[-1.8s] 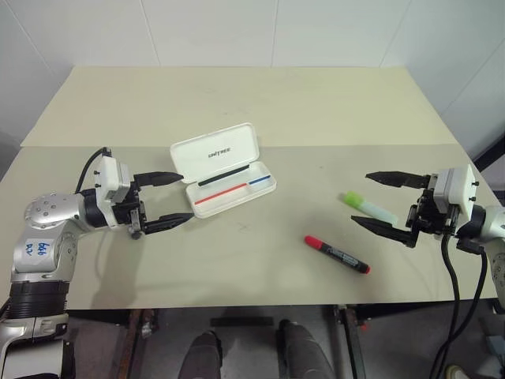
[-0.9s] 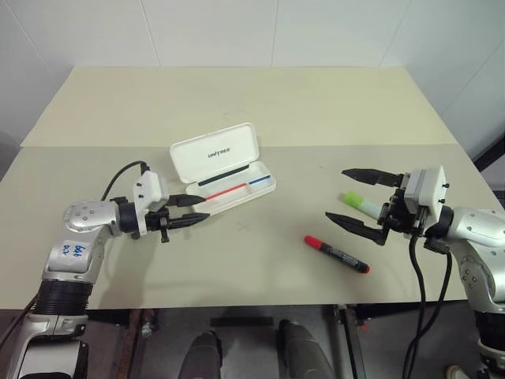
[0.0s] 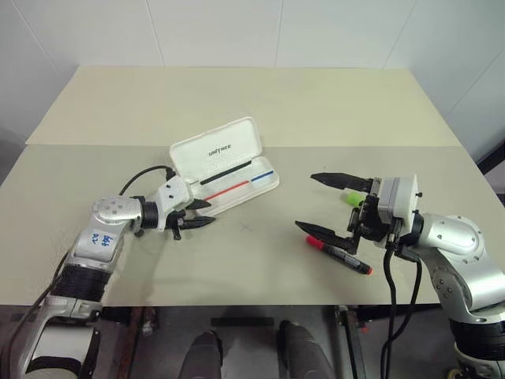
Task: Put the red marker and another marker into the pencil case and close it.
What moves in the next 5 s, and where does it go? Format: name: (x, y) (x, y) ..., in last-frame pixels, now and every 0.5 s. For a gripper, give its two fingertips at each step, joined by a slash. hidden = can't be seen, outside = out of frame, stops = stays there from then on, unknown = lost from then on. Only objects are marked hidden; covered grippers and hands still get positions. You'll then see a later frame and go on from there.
white pencil case: (225, 167) (232, 171) (239, 178) (258, 201) (259, 204) (260, 206) (256, 208) (256, 207) (255, 207) (252, 206) (249, 207)
red-capped black marker: (341, 256) (341, 256) (341, 256) (341, 256) (341, 256) (341, 256) (341, 256) (341, 252) (342, 248) (349, 234) (310, 216)
left gripper: (211, 205)/(215, 219) (214, 209)/(216, 217) (218, 212)/(219, 217) (229, 235)/(230, 240) (223, 218)/(224, 236) (218, 200)/(218, 233) (204, 180)/(205, 224) (199, 185)/(197, 229) (194, 190)/(189, 234) (188, 194)/(182, 239) (180, 199)/(179, 240)
right gripper: (310, 176)/(295, 222) (310, 165)/(292, 212) (309, 157)/(290, 206) (309, 159)/(290, 208) (320, 174)/(302, 218) (332, 188)/(313, 229) (346, 222)/(325, 250) (346, 229)/(331, 251) (346, 237)/(337, 251) (352, 232)/(348, 241) (317, 211)/(315, 223)

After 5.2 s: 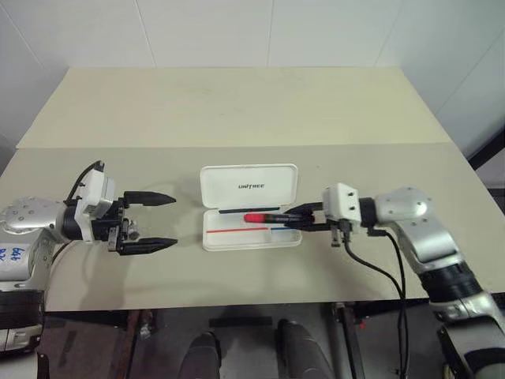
red-capped black marker: (277, 218) (252, 213) (252, 217) (253, 219) (254, 222) stops
green-capped highlighter: hidden hidden hidden hidden (370, 208) (359, 198) (348, 187) (317, 189) (259, 219) (232, 238) (229, 241)
left gripper: (177, 201)/(178, 241) (180, 203)/(185, 242) (183, 201)/(188, 241) (187, 198)/(192, 238) (192, 195)/(196, 235) (193, 191)/(196, 232) (191, 189)/(194, 230) (178, 191)/(183, 230) (175, 193)/(181, 232) stops
right gripper: (285, 212)/(284, 225) (257, 208)/(257, 218) (289, 200)/(285, 216) (330, 189)/(320, 212) (372, 178)/(356, 208) (366, 182)/(354, 205) (354, 178)/(345, 196) (321, 182)/(316, 199) (263, 210)/(260, 228) (233, 228)/(234, 246) (229, 228)/(230, 249)

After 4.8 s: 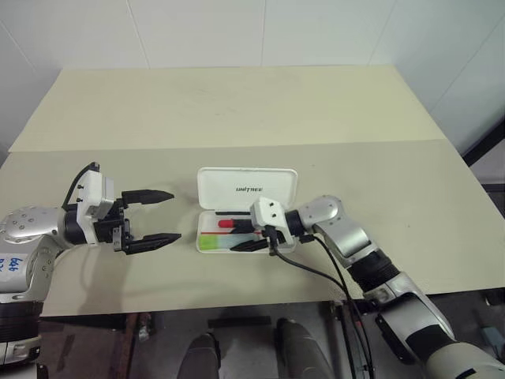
white pencil case: (249, 210) (249, 209) (249, 208) (249, 208) (251, 208) (255, 208) (256, 208) stops
red-capped black marker: (250, 223) (251, 221) (251, 220) (251, 220) (252, 220) (256, 220) (257, 220) (260, 220) stops
green-capped highlighter: (229, 242) (229, 239) (229, 238) (229, 238) (230, 237) (234, 237) (236, 237) stops
small grey wrapped eraser: (129, 231) hidden hidden hidden (130, 231) (134, 228) (137, 226) (143, 201) (183, 194) (236, 209) (263, 224)
left gripper: (174, 196)/(181, 235) (176, 194)/(183, 233) (177, 194)/(185, 233) (159, 196)/(178, 226) (116, 215)/(158, 219) (111, 229)/(154, 224) (126, 226)/(149, 223) (137, 199)/(151, 198) (180, 191)/(191, 196) (237, 204)/(241, 217) (268, 218)/(267, 232)
right gripper: (230, 232)/(230, 249) (229, 221)/(230, 250) (226, 210)/(228, 249) (250, 190)/(250, 234) (304, 165)/(300, 211) (315, 161)/(307, 205) (313, 160)/(304, 205) (319, 172)/(312, 217) (356, 192)/(346, 233) (398, 209)/(382, 246) (397, 211)/(377, 248)

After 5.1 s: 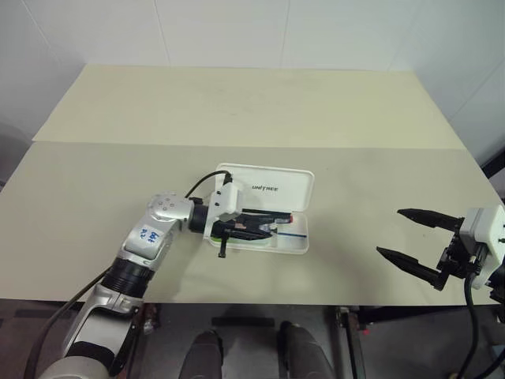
white pencil case: (260, 208) (260, 208) (260, 208) (260, 208) (260, 208) (260, 208) (260, 208) (260, 209) (260, 219) (259, 230) (260, 230)
small grey wrapped eraser: (268, 227) (279, 232) (289, 236) (294, 238) (294, 241) (294, 241) (294, 241) (294, 241) (294, 241) (294, 241) hidden
left gripper: (274, 220)/(272, 235) (283, 226)/(282, 239) (292, 231)/(293, 243) (297, 231)/(300, 246) (305, 213)/(307, 250) (227, 189)/(229, 210) (198, 176)/(200, 183) (213, 166)/(215, 170) (226, 186)/(227, 190) (238, 214)/(238, 218) (248, 222)/(248, 226)
right gripper: (397, 211)/(376, 248) (397, 209)/(374, 244) (396, 206)/(372, 241) (393, 204)/(367, 238) (390, 201)/(364, 235) (378, 192)/(356, 229) (366, 187)/(347, 227) (357, 190)/(341, 230) (356, 190)/(339, 229) (357, 189)/(338, 228) (357, 189)/(336, 226)

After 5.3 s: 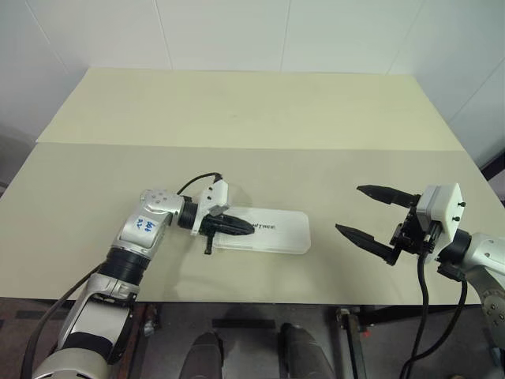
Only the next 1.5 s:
left gripper: (254, 227)/(254, 231) (243, 218)/(243, 223) (207, 188)/(214, 204) (188, 177)/(203, 208)
right gripper: (357, 188)/(335, 225) (352, 186)/(331, 223) (357, 177)/(335, 213) (362, 170)/(340, 205)

